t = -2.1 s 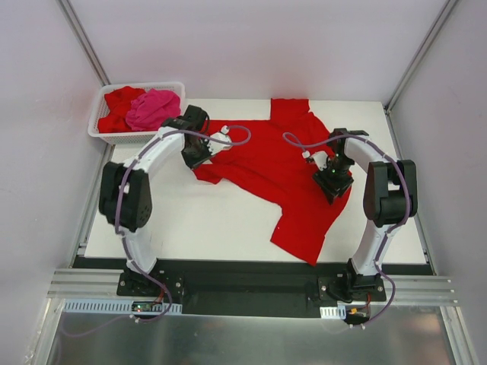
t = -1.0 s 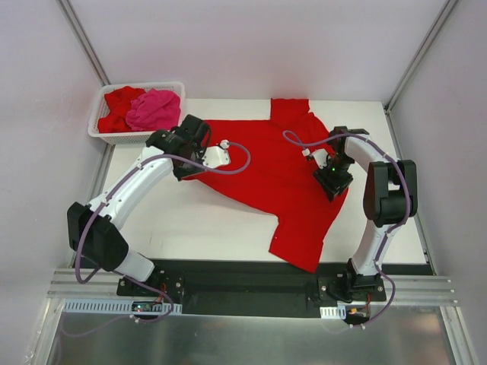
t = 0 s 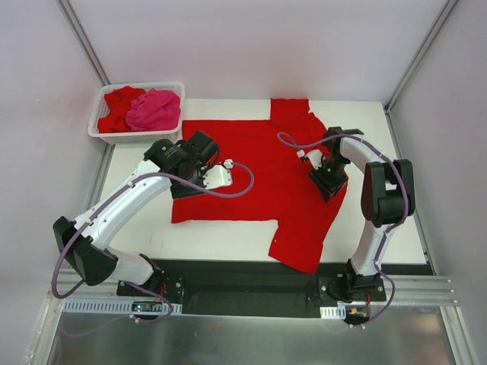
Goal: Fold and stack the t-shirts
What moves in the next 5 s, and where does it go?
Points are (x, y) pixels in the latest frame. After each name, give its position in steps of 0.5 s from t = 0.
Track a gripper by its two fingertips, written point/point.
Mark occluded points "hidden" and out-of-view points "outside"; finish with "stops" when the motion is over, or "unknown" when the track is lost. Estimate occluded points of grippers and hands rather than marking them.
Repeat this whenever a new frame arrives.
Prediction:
red t-shirt: (268, 177) (268, 177) (268, 177) (268, 178) (271, 182) (275, 186) (275, 186) (275, 186) (272, 183) (271, 180) (272, 178)
robot's left gripper: (178, 183)/(179, 193) (182, 166)/(186, 175) (192, 119)/(207, 141) (189, 121)/(204, 144) (187, 123)/(202, 146) (197, 111)/(212, 133) (209, 132)/(218, 153) (210, 145)/(216, 165) (209, 142)/(214, 163) (200, 129)/(206, 151) (197, 125)/(204, 147)
robot's right gripper: (326, 201)/(332, 196) (322, 207)/(335, 195) (301, 211)/(312, 196) (302, 217)/(312, 203) (318, 233)/(326, 219) (319, 182)/(331, 163) (331, 161)/(345, 145) (328, 158)/(341, 143) (321, 173)/(332, 159) (323, 170)/(334, 155) (323, 165)/(334, 150)

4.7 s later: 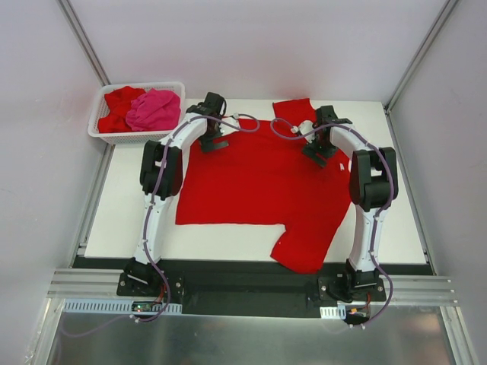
robot's left gripper: (198, 128)/(205, 150) (196, 120)/(203, 142) (197, 120)/(204, 142) (196, 115)/(203, 137) (197, 108)/(204, 130) (202, 115)/(206, 137) (204, 125)/(208, 149) (204, 129)/(210, 152) (205, 146)/(212, 169) (204, 148)/(211, 170) (204, 139)/(211, 161)
robot's right gripper: (323, 165)/(335, 150) (323, 163)/(334, 148) (321, 160)/(332, 145) (329, 140)/(342, 125) (329, 153)/(341, 139) (330, 158)/(341, 144) (330, 158)/(342, 144) (332, 151)/(345, 137) (325, 180)/(338, 166) (321, 183)/(333, 169) (321, 186)/(332, 171)

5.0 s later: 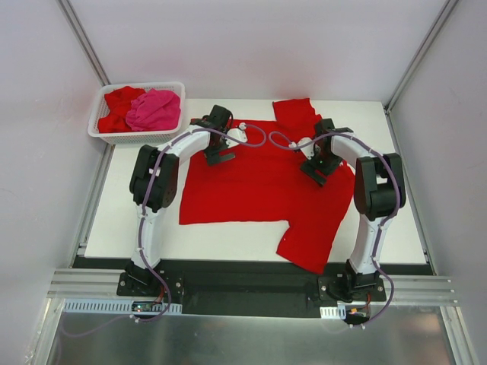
red t-shirt: (273, 177) (273, 177) (272, 178) (272, 178) (271, 176) (271, 173) (271, 170) stops
robot's left gripper: (204, 139)/(211, 161) (203, 138)/(211, 160) (199, 142)/(205, 165) (197, 144)/(204, 166) (198, 141)/(205, 163) (201, 136)/(206, 158) (200, 131)/(205, 153) (197, 126)/(203, 149) (195, 124)/(201, 147) (194, 135)/(203, 159) (186, 177)/(197, 198)
robot's right gripper: (321, 186)/(332, 171) (325, 172)/(338, 157) (327, 165)/(340, 151) (326, 167)/(339, 153) (325, 169)/(337, 155) (326, 165)/(338, 152) (326, 161)/(337, 147) (326, 161)/(337, 147) (326, 162)/(338, 147) (323, 172)/(341, 154) (304, 234)/(314, 215)

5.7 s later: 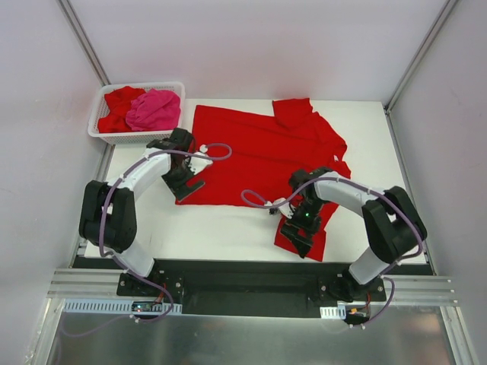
robot's left gripper: (166, 179)/(181, 199) (139, 172)/(158, 191) (138, 168)/(156, 187) (139, 165)/(157, 184) (139, 162)/(157, 181) (139, 162)/(158, 180) (139, 162)/(158, 181) (140, 162)/(158, 181) (143, 161)/(161, 180) (146, 158)/(163, 177) (176, 109)/(192, 130)
robot's right gripper: (301, 257)/(308, 240) (299, 255)/(305, 242) (292, 263)/(295, 251) (296, 220)/(305, 201) (332, 186)/(349, 169) (324, 196)/(341, 182) (326, 198)/(344, 187) (333, 197)/(350, 185) (339, 190)/(356, 177) (342, 189)/(359, 176) (342, 157)/(362, 144)

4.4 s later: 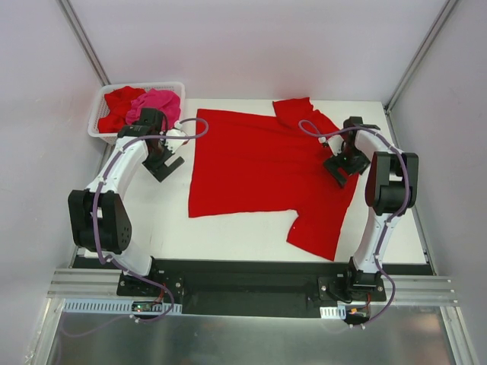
robot's left gripper: (144, 159)/(162, 179) (170, 118)/(186, 139) (192, 121)/(206, 139) (201, 122)/(213, 141) (204, 112)/(213, 133) (202, 105)/(210, 126) (206, 99)/(213, 120) (208, 102)/(216, 124) (210, 107)/(218, 128) (202, 101)/(209, 121) (196, 102)/(204, 124)
robot's right gripper: (342, 187)/(360, 174) (341, 169)/(361, 157) (333, 140)/(352, 127) (325, 141)/(341, 125) (333, 141)/(346, 123) (337, 139)/(349, 120) (339, 136)/(350, 117) (336, 131)/(352, 114) (333, 132)/(353, 120) (328, 152)/(346, 141) (330, 149)/(348, 136)

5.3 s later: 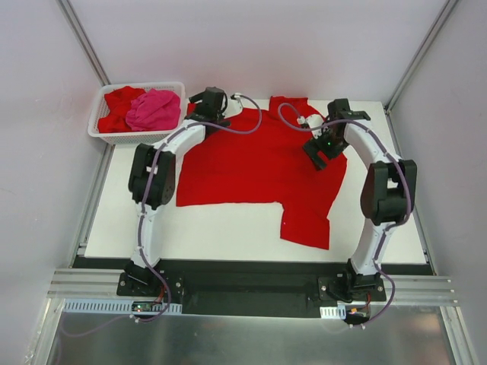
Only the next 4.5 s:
robot's left gripper: (196, 100)/(206, 122) (166, 144)/(183, 165) (157, 158)/(175, 179) stops
robot's right gripper: (317, 170)/(333, 155) (320, 216)/(326, 199) (320, 250)/(319, 227) (323, 258)/(321, 239) (319, 258)/(316, 242) (317, 261)/(313, 245) (324, 267)/(322, 250) (325, 266)/(323, 251) (316, 263)/(313, 249) (319, 250)/(322, 226)

